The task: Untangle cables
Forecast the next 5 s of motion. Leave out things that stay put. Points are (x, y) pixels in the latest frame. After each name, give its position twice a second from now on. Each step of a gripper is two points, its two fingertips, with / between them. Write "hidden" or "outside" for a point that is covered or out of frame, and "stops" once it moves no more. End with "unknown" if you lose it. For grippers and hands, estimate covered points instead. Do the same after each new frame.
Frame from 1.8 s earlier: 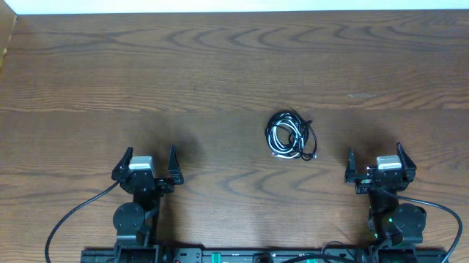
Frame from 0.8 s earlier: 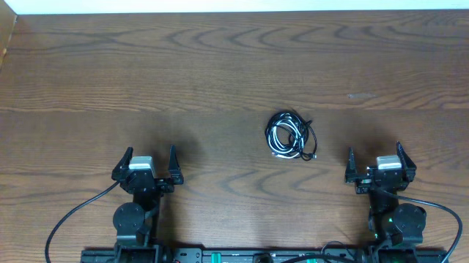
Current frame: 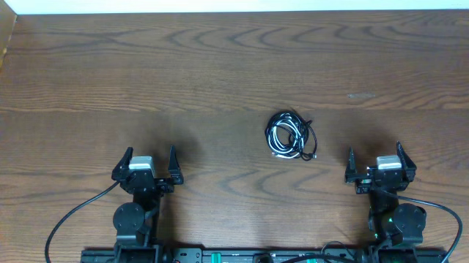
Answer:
robot's left gripper: (131, 150)/(171, 150) (131, 150)/(171, 150) (131, 150)/(171, 150) (134, 157)/(173, 155) (137, 146)/(176, 144) (145, 158)/(182, 152) (157, 123)/(192, 120) (221, 106)/(252, 114) (255, 124)/(281, 136) (269, 133)/(270, 133) (273, 112)/(275, 112)
robot's right gripper: (351, 149)/(394, 144) (351, 149)/(394, 144) (350, 149)/(393, 144) (352, 150)/(395, 148) (354, 138)/(396, 138) (342, 130)/(381, 127) (336, 126)/(373, 121) (335, 126)/(373, 121) (335, 126)/(373, 121) (335, 126)/(372, 121) (320, 127)/(352, 121)

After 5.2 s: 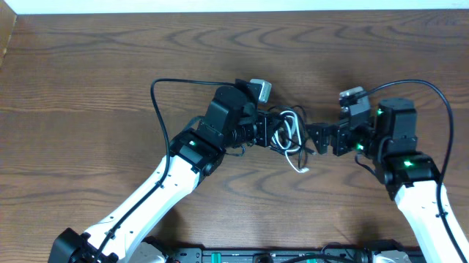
white cable: (289, 138) (289, 138) (293, 121) (300, 94) (300, 111) (302, 113) (300, 114) (299, 117) (305, 125) (297, 127) (289, 130)
black cable: (289, 132) (291, 134) (296, 119) (302, 94) (300, 116) (305, 121) (304, 122) (304, 125) (310, 129) stops
robot's left gripper: (283, 119)/(284, 119) (290, 119)/(291, 120) (269, 133)/(270, 133) (235, 117)/(237, 117) (252, 114)/(276, 119) (268, 124)/(285, 130) (264, 110)/(282, 111) (274, 110)/(276, 110) (268, 112)/(269, 112) (220, 95)/(221, 95) (248, 99)/(248, 98)
robot's right gripper: (307, 126)/(337, 116) (295, 126)/(308, 121) (308, 127)/(308, 127) (332, 91)/(332, 91) (320, 102)/(320, 102) (320, 103)/(320, 103) (314, 106)/(314, 106) (316, 107)/(316, 107) (358, 116)/(358, 116) (367, 118)/(367, 118) (311, 118)/(333, 112)

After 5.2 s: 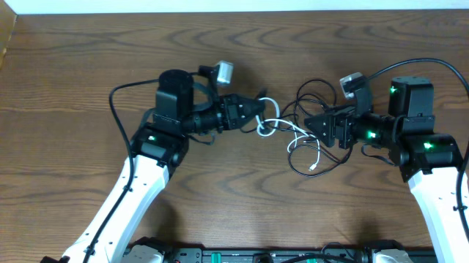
white cable: (286, 131) (291, 133) (301, 132) (303, 131) (292, 135) (280, 139) (282, 142) (284, 144) (286, 140) (307, 130) (319, 105)
robot's left gripper: (264, 105)/(265, 105) (285, 111)/(285, 111) (290, 116)/(290, 117) (269, 106)/(270, 106) (256, 121)/(257, 121) (271, 113)/(271, 114) (279, 122)/(279, 122) (278, 119)/(279, 119) (275, 120)/(276, 121) (240, 122)/(244, 123) (235, 122)/(241, 123)
robot's right gripper: (305, 121)/(324, 113) (287, 122)/(300, 112) (302, 105)/(302, 105) (354, 111)/(356, 111) (316, 104)/(336, 102) (286, 117)/(301, 105) (277, 110)/(286, 99) (283, 109)/(283, 109) (298, 102)/(298, 102) (332, 93)/(332, 93) (357, 8)/(357, 8)

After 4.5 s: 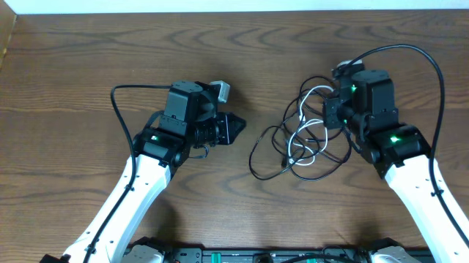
white cable: (307, 130) (319, 105) (320, 102) (313, 114) (305, 124) (297, 127) (295, 126) (293, 123) stops
black cable: (307, 132) (312, 124) (313, 124) (310, 129) (308, 132) (307, 133) stops
robot's left gripper: (240, 122)/(244, 123) (235, 122)/(241, 123) (235, 123)/(241, 123) (235, 123)/(241, 123) (235, 123)/(241, 124) (235, 124)/(240, 124) (237, 122)/(243, 122) (272, 126)/(278, 127) (282, 136)/(287, 138) (275, 133)/(281, 134) (264, 127)/(270, 128)
robot's right gripper: (332, 93)/(332, 93) (357, 8)/(357, 8) (351, 25)/(351, 25) (318, 22)/(318, 22) (307, 69)/(307, 69) (311, 71)/(311, 71) (283, 79)/(283, 79) (274, 73)/(274, 73) (305, 38)/(305, 38) (311, 51)/(311, 51) (280, 70)/(280, 70)

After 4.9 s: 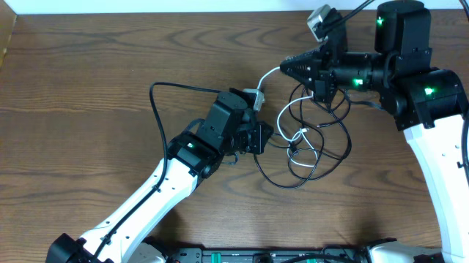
white cable: (292, 119) (292, 120) (293, 120) (301, 117) (325, 115) (357, 134) (351, 148) stops
robot's left gripper: (267, 129)/(273, 130) (243, 116)/(257, 117) (260, 114)/(269, 116) (279, 155)/(280, 155) (249, 142)/(250, 143) (229, 131)/(233, 132) (223, 133)/(238, 135) (223, 134)/(238, 136) stops
robot's right gripper: (282, 68)/(282, 68) (279, 72)/(279, 72) (279, 73)/(279, 73) (303, 47)/(303, 47) (350, 44)/(350, 44) (454, 77)/(454, 77) (450, 91)/outside (365, 102)/(390, 110) (327, 124)/(346, 139) (327, 127)/(340, 144) (325, 129)/(337, 145)

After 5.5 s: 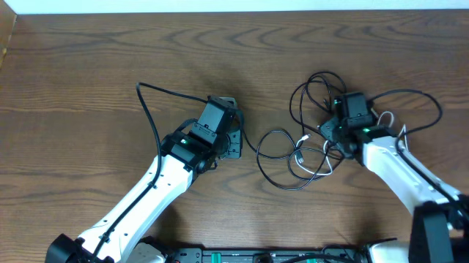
white cable: (350, 143) (359, 125) (429, 62) (440, 100) (458, 121) (454, 130) (450, 133) stops
robot's left gripper: (225, 137)/(240, 138) (225, 137)/(240, 138) (225, 137)/(240, 138) (225, 137)/(240, 138) (225, 137)/(240, 138) (225, 135)/(240, 136) (208, 136)/(225, 136) (200, 139)/(219, 137) (201, 141)/(220, 138) stops
robot's right gripper: (333, 131)/(333, 131) (381, 87)/(381, 87) (445, 52)/(445, 52) outside outside (455, 85)/outside (347, 108)/(376, 109) (297, 135)/(321, 130) (301, 136)/(313, 139) (303, 136)/(303, 136) (291, 112)/(291, 112)

